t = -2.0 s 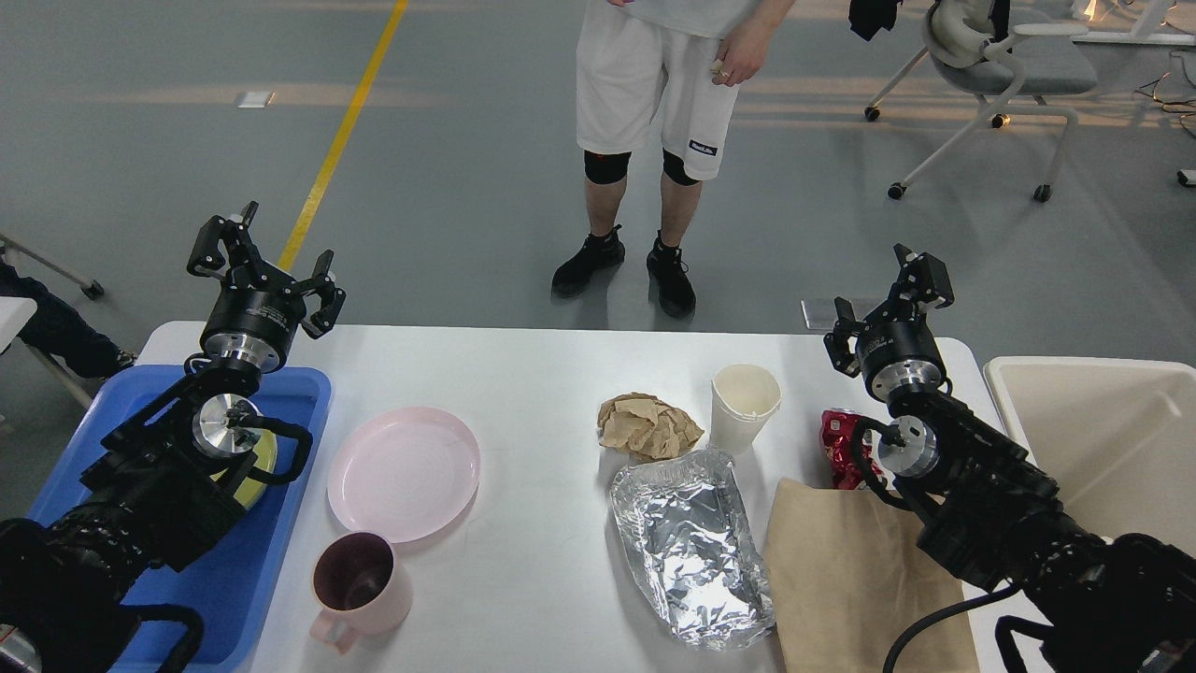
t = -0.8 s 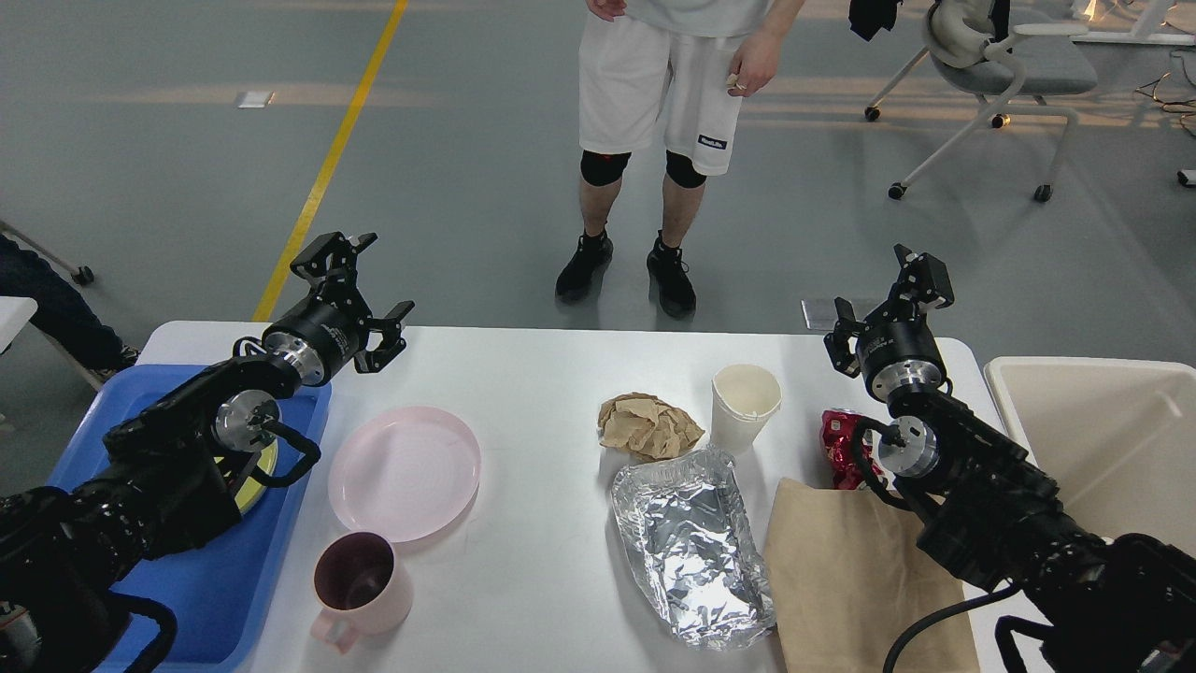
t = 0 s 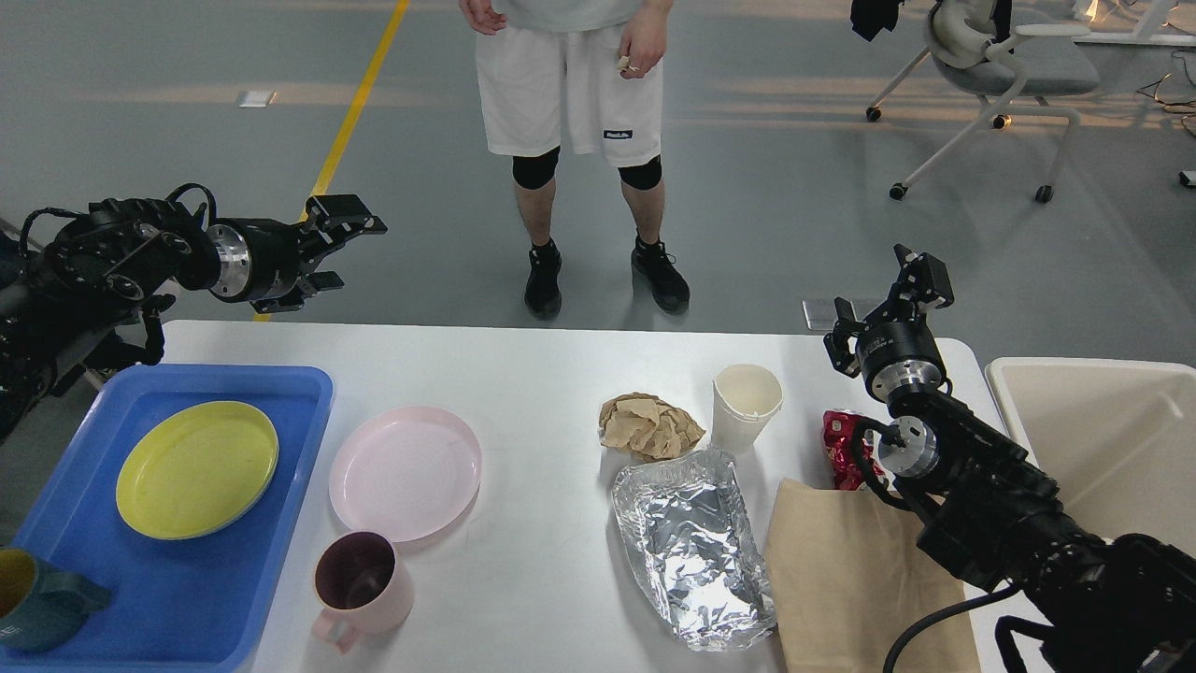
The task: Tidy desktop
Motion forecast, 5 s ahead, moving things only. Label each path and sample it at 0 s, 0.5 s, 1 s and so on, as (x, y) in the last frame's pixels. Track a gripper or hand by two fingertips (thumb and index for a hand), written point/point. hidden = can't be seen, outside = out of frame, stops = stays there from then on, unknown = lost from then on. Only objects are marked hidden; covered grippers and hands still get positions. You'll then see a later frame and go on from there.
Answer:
pink mug: (361, 589) (361, 589) (361, 589) (361, 589) (361, 589) (361, 589) (362, 592) (341, 550) (256, 523) (199, 548) (183, 582)
hand on the left: (505, 21)/(491, 34) (500, 11)/(487, 22) (527, 5)/(516, 13) (471, 20)/(460, 34) (392, 27)/(381, 42) (388, 26)/(378, 40) (397, 24)/(387, 39) (392, 6)/(379, 19) outside outside outside
hand on the right: (620, 60)/(626, 75) (616, 56)/(621, 71) (639, 51)/(643, 66) (598, 64)/(603, 77) (527, 64)/(534, 77) (528, 50)/(535, 64) (525, 48)/(532, 61) (506, 54)/(514, 67) stops
robot's left gripper: (378, 228)/(336, 277) (341, 312)/(270, 340) (300, 433)/(211, 428) (315, 565)/(229, 553) (332, 597)/(250, 588) (331, 596)/(290, 593) (311, 607)/(311, 607) (331, 513)/(331, 513) (214, 495)/(214, 495) (137, 568)/(137, 568) (135, 593)/(130, 595)

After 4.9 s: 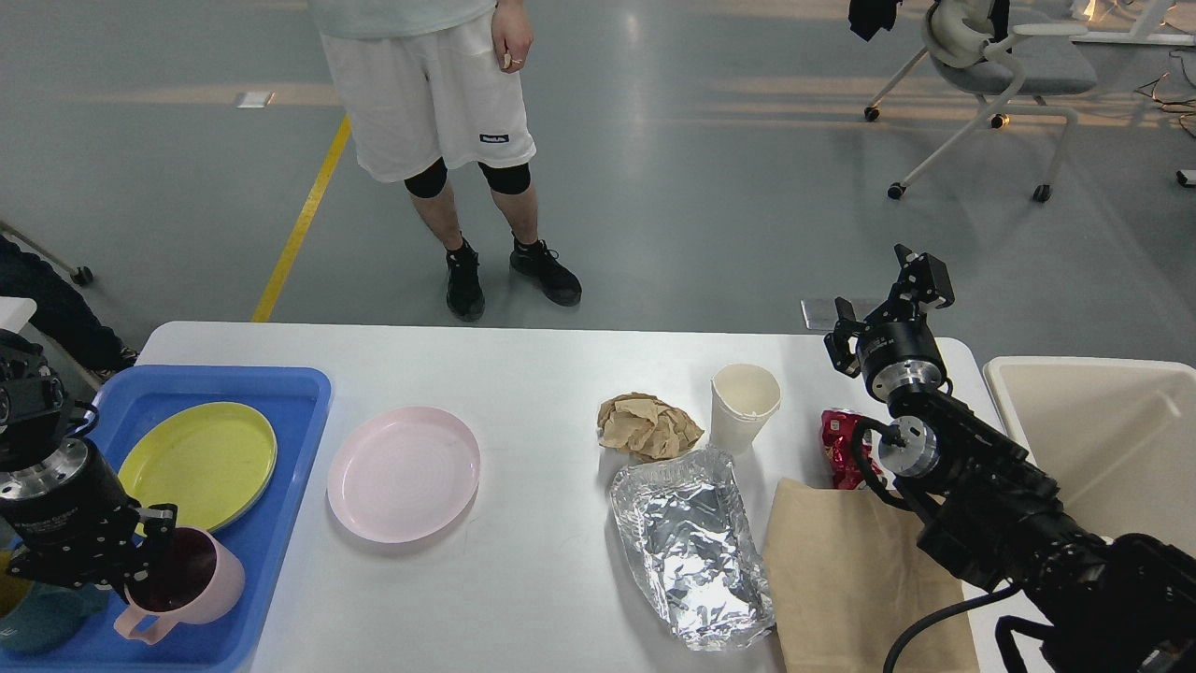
pink plate: (404, 473) (404, 473) (404, 473) (404, 473) (404, 473) (404, 473) (404, 473) (404, 473) (404, 473) (430, 542) (439, 522)
hand on the right: (501, 58)/(508, 71) (503, 59)/(511, 72) (506, 61)/(513, 74) (507, 62)/(513, 75) (508, 60)/(515, 73) (505, 60)/(512, 73) (505, 62)/(512, 75) (505, 64)/(512, 77) (477, 75)/(488, 91) (488, 71)/(497, 86) (493, 69)/(503, 82)
robot's left gripper: (136, 594)/(134, 595) (157, 584)/(108, 597) (190, 509)/(102, 531) (246, 377)/(158, 384) (340, 437)/(264, 438) (372, 484)/(301, 489) (389, 497)/(322, 508) (387, 515)/(321, 527) (381, 528)/(344, 537) (359, 564)/(359, 564) (364, 526)/(364, 526)

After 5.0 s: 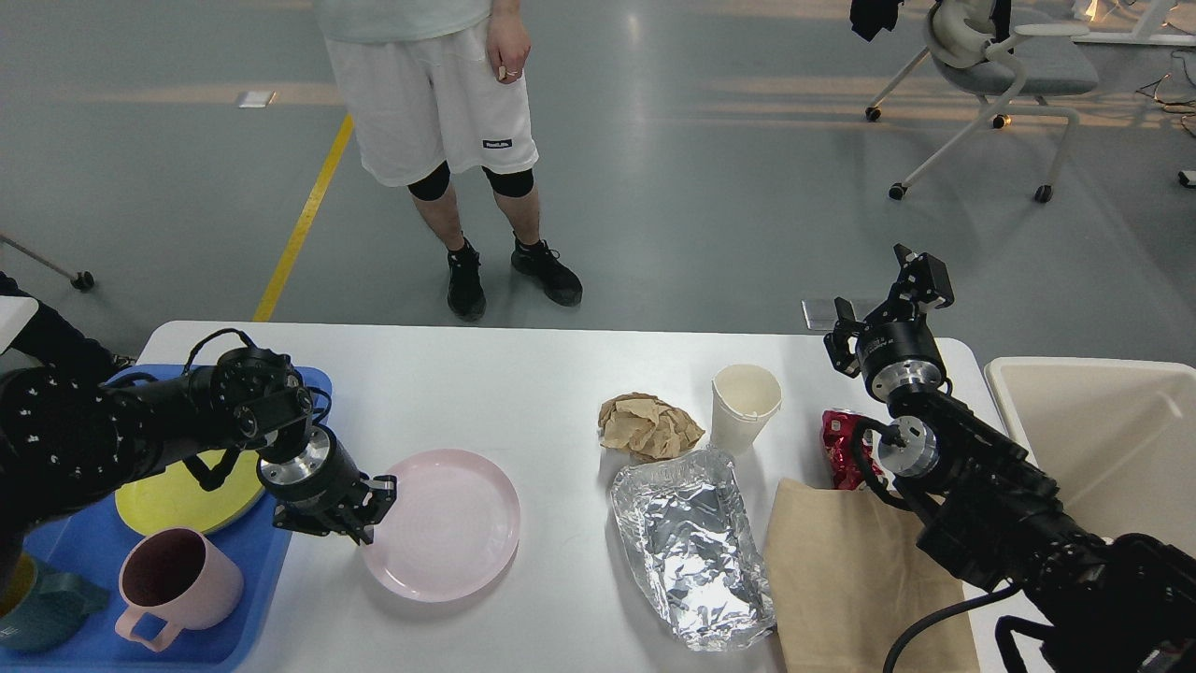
pink plate: (439, 523) (404, 401) (271, 409) (173, 422) (183, 439) (194, 462) stops
hand on the right: (493, 69)/(503, 82) outside outside (385, 4)/(389, 17) outside outside outside outside outside outside outside
robot's left gripper: (364, 527)/(364, 527) (324, 411)/(324, 411) (123, 425)/(123, 425) (82, 455)/(82, 455) (109, 451)/(86, 463) (132, 385)/(57, 425) (160, 297)/(117, 357) (206, 281)/(200, 347) (239, 223)/(246, 291) (215, 150)/(274, 209) (245, 155)/(303, 213)

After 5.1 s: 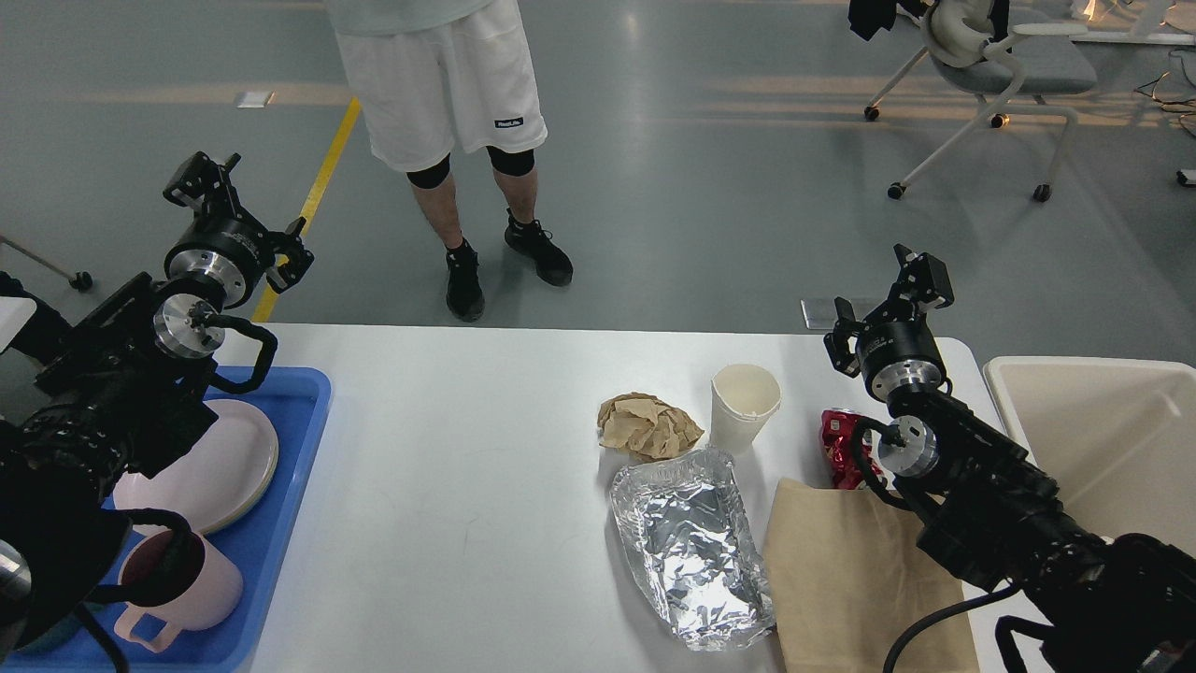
robot's left gripper: (241, 162)/(299, 219) (208, 195)/(274, 240) (209, 217)/(273, 261) (191, 207)/(259, 249) stops
robot's right gripper: (896, 243)/(842, 292) (896, 244)/(842, 292) (896, 244)/(843, 292) (896, 244)/(843, 292) (896, 244)/(843, 292) (897, 244)/(843, 293) (925, 197)/(868, 248) (996, 177)/(934, 230) (994, 184)/(933, 236) (945, 156)/(894, 215) (801, 156)/(794, 222)

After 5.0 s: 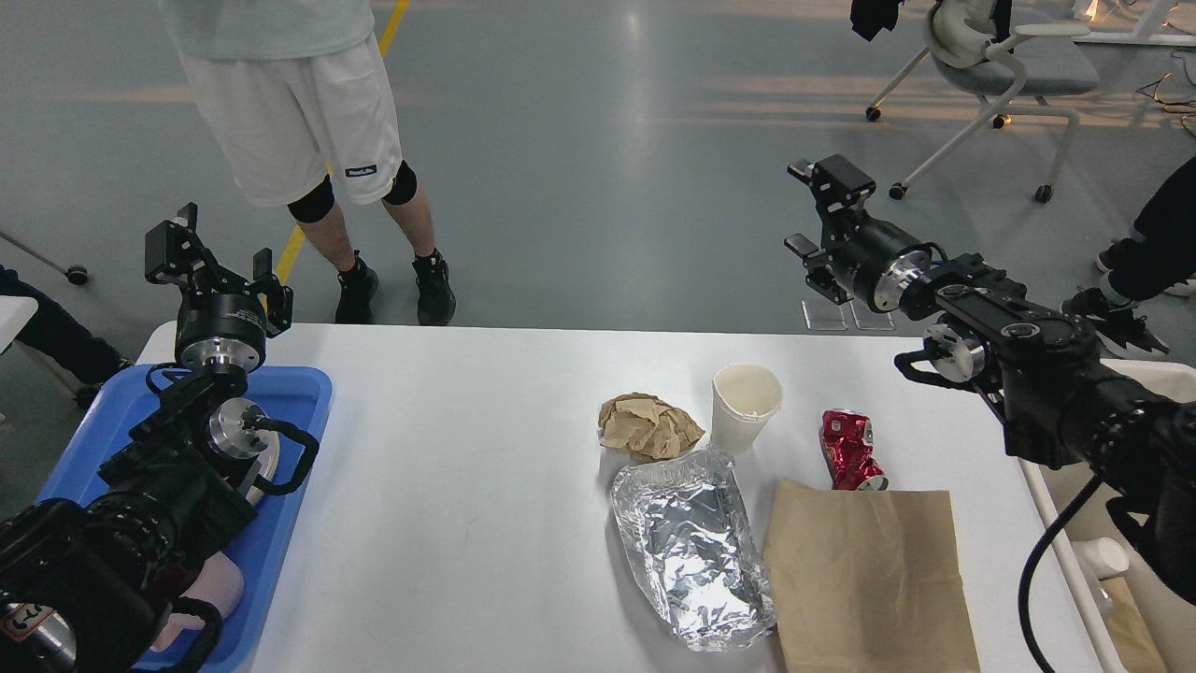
white paper cup: (744, 408) (744, 408) (744, 408) (744, 408) (744, 408) (744, 408) (744, 408) (755, 408) (762, 382) (866, 197) (1040, 309)
hand on the left: outside outside outside (201, 42)/(193, 63) (226, 94)/(219, 120) (250, 112)/(247, 131) (254, 126)/(251, 145) (247, 136)/(250, 166) (269, 129)/(265, 168) (267, 105)/(269, 135) (264, 80)/(271, 101)
hand on the right: outside outside outside (311, 98)/(318, 113) (251, 114)/(245, 142) (278, 144)/(271, 166) (278, 139)/(274, 163) (271, 149)/(271, 172) (287, 148)/(291, 170) (295, 180)/(313, 203) (274, 152)/(284, 167)
robot's right gripper: (803, 155)/(795, 222) (729, 283)/(781, 318) (751, 341)/(821, 353) (754, 345)/(834, 346) (759, 357)/(831, 363) (746, 390)/(815, 396) (749, 392)/(781, 393) (780, 398)/(780, 398) (788, 370)/(788, 370) (894, 199)/(894, 199) (1070, 310)/(1070, 310)

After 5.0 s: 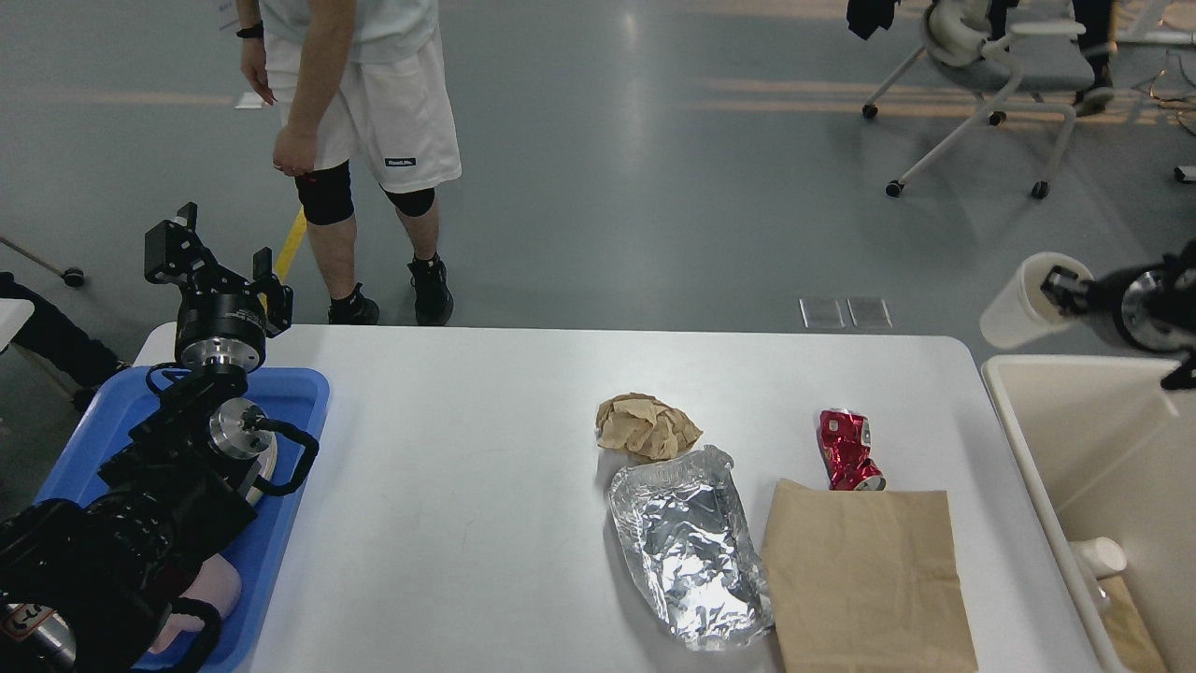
white paper cup: (1033, 301) (1152, 450) (1109, 539) (1126, 549) stops
aluminum foil tray: (691, 550) (691, 550) (691, 550) (691, 550) (691, 550) (691, 550) (695, 553) (695, 546) (694, 537) (696, 522) (839, 245)
hand on the left: (265, 82)/(273, 103) (236, 45)/(247, 69) (243, 22)/(266, 55) (222, 40)/(248, 68) outside outside outside outside outside outside outside
hand on the right: (277, 159)/(288, 174) (228, 33)/(219, 53) (242, 19)/(247, 38) (212, 40)/(222, 57) outside outside outside outside outside outside outside
robot's right gripper: (1060, 301)/(1060, 301) (1152, 438)/outside (1115, 408)/(1194, 453) (837, 262)/(917, 269) (725, 353)/(813, 344) (705, 464)/(780, 468) (705, 487)/(775, 495) (702, 509)/(735, 514) (716, 512)/(716, 512) (735, 481)/(735, 481) (868, 241)/(868, 241)

